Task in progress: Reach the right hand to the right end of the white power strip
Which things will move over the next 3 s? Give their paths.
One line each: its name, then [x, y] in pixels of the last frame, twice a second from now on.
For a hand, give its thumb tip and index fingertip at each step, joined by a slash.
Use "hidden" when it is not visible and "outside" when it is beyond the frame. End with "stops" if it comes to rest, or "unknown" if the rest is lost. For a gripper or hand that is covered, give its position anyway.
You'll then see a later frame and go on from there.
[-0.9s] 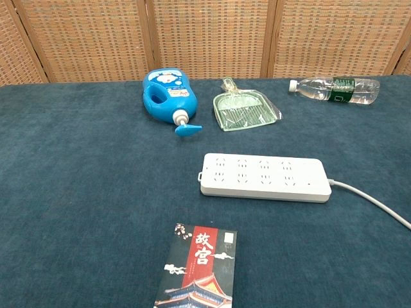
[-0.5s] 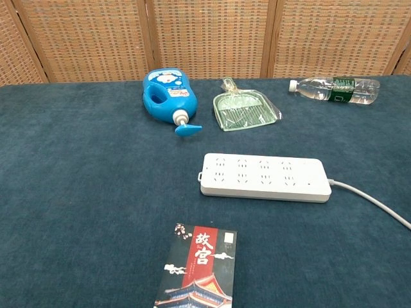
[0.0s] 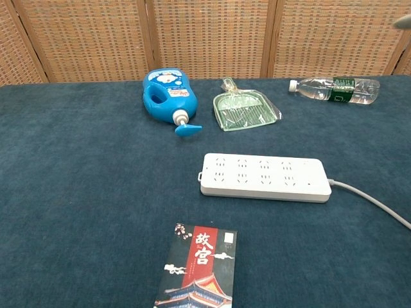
right robot hand: [410, 44]/[394, 25] [356, 130]/[317, 123] [343, 157]/[315, 160] [338, 165]/[311, 168] [333, 167]/[307, 171] [329, 169]/[306, 174] [323, 154]/[300, 160]

